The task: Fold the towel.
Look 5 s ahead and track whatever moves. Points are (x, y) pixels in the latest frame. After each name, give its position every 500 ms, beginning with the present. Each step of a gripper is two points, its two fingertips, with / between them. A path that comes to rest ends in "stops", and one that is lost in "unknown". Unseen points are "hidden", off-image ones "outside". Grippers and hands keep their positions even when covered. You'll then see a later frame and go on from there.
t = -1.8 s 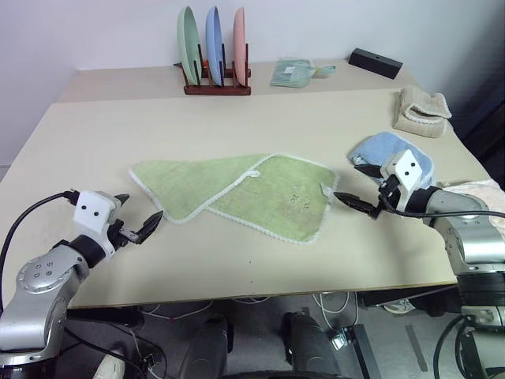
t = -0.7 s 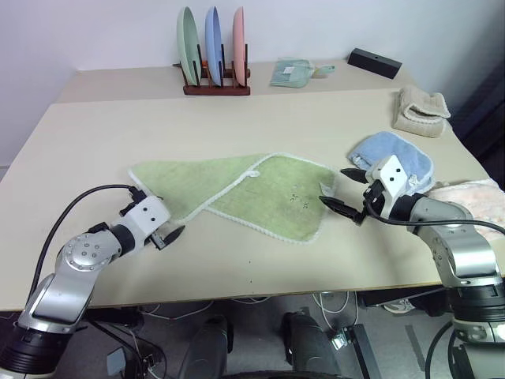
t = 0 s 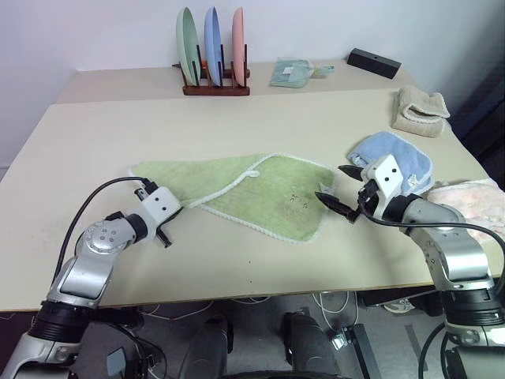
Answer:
green towel: (238, 194) (233, 198) (223, 151) (214, 104) (213, 104) (220, 144) (227, 183) (230, 198) stops
left gripper: (180, 204)/(183, 207) (159, 215)/(163, 217) (128, 150)/(131, 152) (96, 85)/(100, 87) (95, 93)/(99, 96) (111, 141)/(114, 143) (127, 188)/(130, 190) (135, 199)/(138, 201) (125, 189)/(143, 196) (125, 184)/(153, 199) (183, 194)/(206, 218)
right gripper: (338, 167)/(315, 192) (315, 171)/(313, 173) (326, 114)/(323, 117) (338, 56)/(334, 62) (332, 61)/(330, 69) (327, 105)/(324, 112) (321, 149)/(319, 155) (320, 168)/(318, 173) (326, 161)/(320, 174) (345, 170)/(328, 188) (333, 187)/(323, 198)

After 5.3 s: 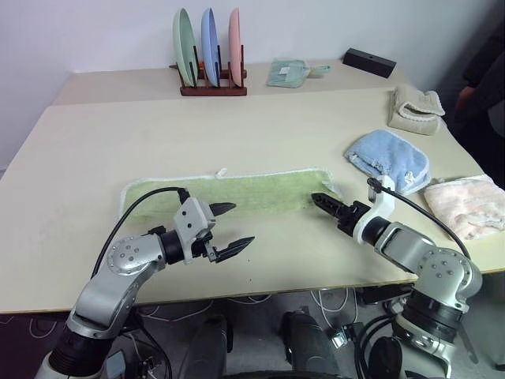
green towel: (230, 196) (243, 194) (252, 195) (252, 197) (252, 199) (252, 199) (252, 199) (252, 199) (249, 198) (228, 196) (240, 195)
left gripper: (237, 205)/(255, 237) (235, 206)/(253, 238) (233, 207)/(252, 237) (232, 205)/(252, 234) (230, 205)/(252, 233) (221, 208)/(246, 231) (198, 217)/(221, 228) (198, 217)/(203, 216) (185, 199)/(189, 201) (170, 187)/(173, 191) (239, 189)/(242, 191)
right gripper: (312, 193)/(312, 199) (337, 184)/(337, 188) (332, 189)/(332, 194) (299, 198)/(298, 202) (291, 190)/(279, 200) (297, 168)/(295, 171) (278, 188)/(276, 197) (273, 187)/(265, 225) (266, 195)/(258, 235) (268, 197)/(260, 237) (278, 190)/(268, 229)

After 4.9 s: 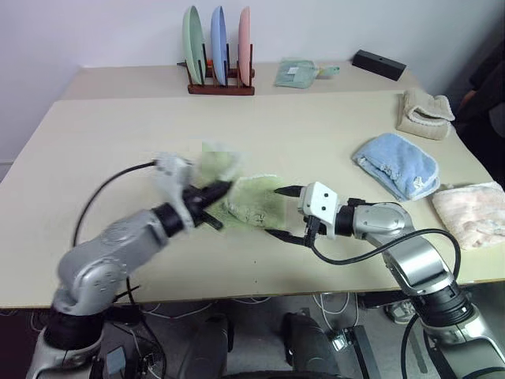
green towel: (238, 194) (252, 199) (252, 200) (250, 203) (249, 204) (251, 203) (257, 205) (167, 145) (90, 144) (81, 164) (71, 184)
left gripper: (230, 182)/(233, 184) (278, 219)/(281, 220) (234, 184)/(248, 195) (234, 186)/(238, 189) (223, 189)/(226, 190) (190, 205)/(213, 201) (238, 200)/(242, 202) (150, 143)/(153, 146) (101, 143)/(111, 150) (134, 161)/(152, 174) (166, 179)/(194, 197)
right gripper: (274, 190)/(264, 230) (294, 189)/(281, 225) (300, 190)/(298, 197) (259, 191)/(257, 195) (268, 196)/(265, 202) (280, 191)/(271, 230) (280, 195)/(271, 233) (279, 193)/(270, 232) (286, 189)/(275, 226) (298, 184)/(284, 216) (310, 179)/(293, 206)

